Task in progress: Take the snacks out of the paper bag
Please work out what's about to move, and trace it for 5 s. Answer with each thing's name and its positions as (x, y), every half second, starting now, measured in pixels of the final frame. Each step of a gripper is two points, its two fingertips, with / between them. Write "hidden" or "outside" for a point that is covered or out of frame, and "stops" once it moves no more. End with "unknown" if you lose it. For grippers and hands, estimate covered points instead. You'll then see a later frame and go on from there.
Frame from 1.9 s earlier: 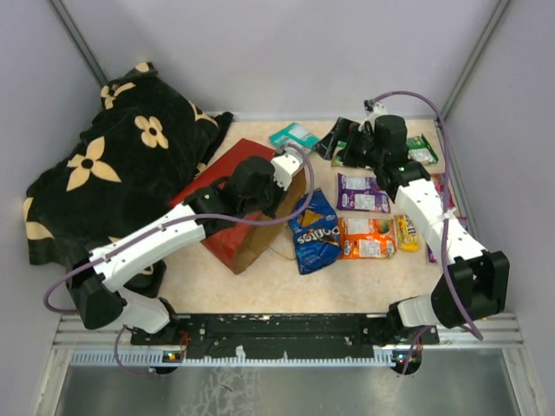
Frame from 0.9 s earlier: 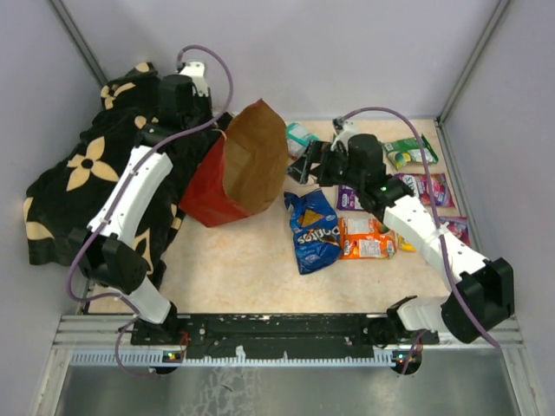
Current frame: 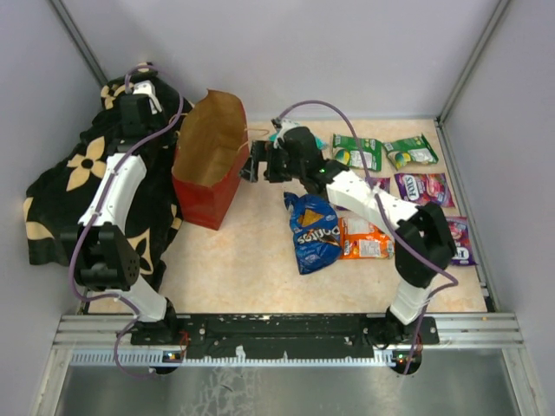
red paper bag: (210, 160) (211, 158) (215, 152) (215, 150) (213, 150) (213, 150) (215, 147) (219, 142) (222, 138) (220, 137) (217, 134)
blue Doritos bag: (314, 231) (314, 231) (314, 231) (314, 231) (314, 231) (314, 231) (314, 231) (314, 231) (314, 231) (310, 228) (297, 222)
robot's left gripper: (170, 132)/(170, 132) (180, 131)/(180, 131) (179, 113)/(185, 111) (150, 108)/(179, 100) (149, 148)/(180, 146) (147, 174)/(176, 167) (153, 185)/(181, 178) (209, 223)/(226, 228) (263, 241)/(284, 245) (282, 202)/(303, 203) (286, 196)/(286, 196)
robot's right gripper: (238, 174)/(262, 173) (227, 150)/(250, 151) (242, 118)/(264, 122) (268, 143)/(293, 145) (248, 192)/(277, 181) (202, 214)/(230, 202) (209, 177)/(238, 169) (259, 226)/(281, 210) (318, 212)/(341, 216) (322, 230)/(342, 236) (316, 243)/(319, 243)

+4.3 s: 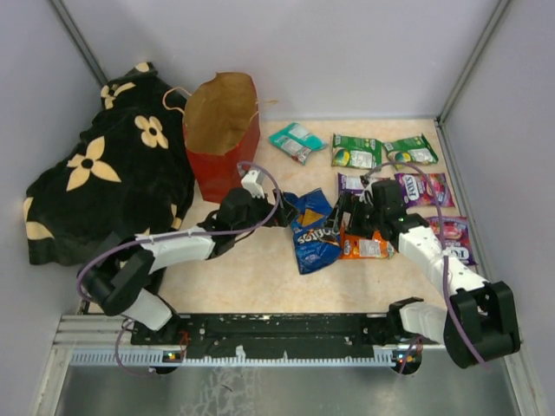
blue Doritos bag: (314, 231) (301, 224) (289, 218) (286, 221) (273, 227) (272, 229) (302, 236) (312, 237) (313, 236) (311, 236) (310, 221)
robot's left gripper: (276, 207)/(298, 209) (286, 204)/(296, 204) (273, 187)/(276, 186) (271, 202)/(291, 205) (258, 244)/(276, 247) (264, 246)/(282, 247) (264, 242)/(283, 243) (257, 235)/(278, 237) (278, 213)/(298, 214) (296, 203)/(297, 203) (290, 195)/(290, 195)
robot's right gripper: (323, 224)/(344, 230) (323, 237)/(330, 239) (300, 242)/(310, 247) (307, 229)/(326, 234) (292, 237)/(309, 235) (284, 244)/(289, 243) (289, 215)/(293, 214) (313, 224)/(328, 225) (333, 215)/(346, 220) (329, 208)/(329, 208) (328, 192)/(328, 192)

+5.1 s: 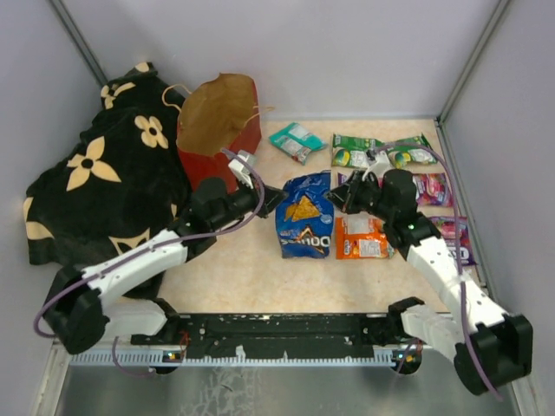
blue Doritos bag: (305, 216) (274, 220) (277, 231) (260, 232) (286, 189) (285, 201) (288, 219) (293, 221) (292, 210) stops
robot's left gripper: (287, 192)/(287, 192) (251, 191)/(251, 191) (258, 208)/(258, 208) (256, 210)/(256, 210) (261, 170)/(261, 170) (260, 174)/(260, 174) (278, 180)/(278, 180) (280, 184)/(280, 184) (257, 180)/(283, 187) (274, 218)/(294, 227) (280, 220)/(298, 228)
robot's right gripper: (325, 193)/(325, 193) (332, 203)/(332, 203) (306, 218)/(321, 210) (288, 200)/(288, 200) (290, 142)/(290, 142) (307, 166)/(307, 166) (306, 180)/(306, 180) (319, 175)/(319, 175) (318, 178)/(341, 182) (313, 234)/(322, 235) (303, 247)/(303, 247)

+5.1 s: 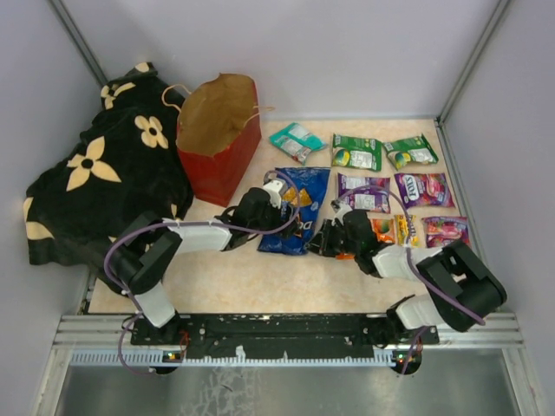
robot's left gripper: (279, 219)/(298, 227) (280, 219)/(300, 226) (275, 205)/(287, 211) (289, 246)/(289, 246) (287, 237)/(287, 237) (285, 231)/(285, 231) (283, 216)/(283, 216) (281, 221)/(281, 221) (281, 199)/(281, 199) (277, 212)/(277, 212) (250, 178)/(271, 184)
robot's right gripper: (304, 246)/(304, 246) (326, 252)/(330, 253) (314, 216)/(317, 216) (295, 241)/(295, 241) (301, 233)/(301, 233) (294, 232)/(294, 232) (294, 211)/(294, 211) (294, 225)/(294, 225) (296, 199)/(296, 199) (299, 219)/(299, 219) (290, 189)/(310, 191)

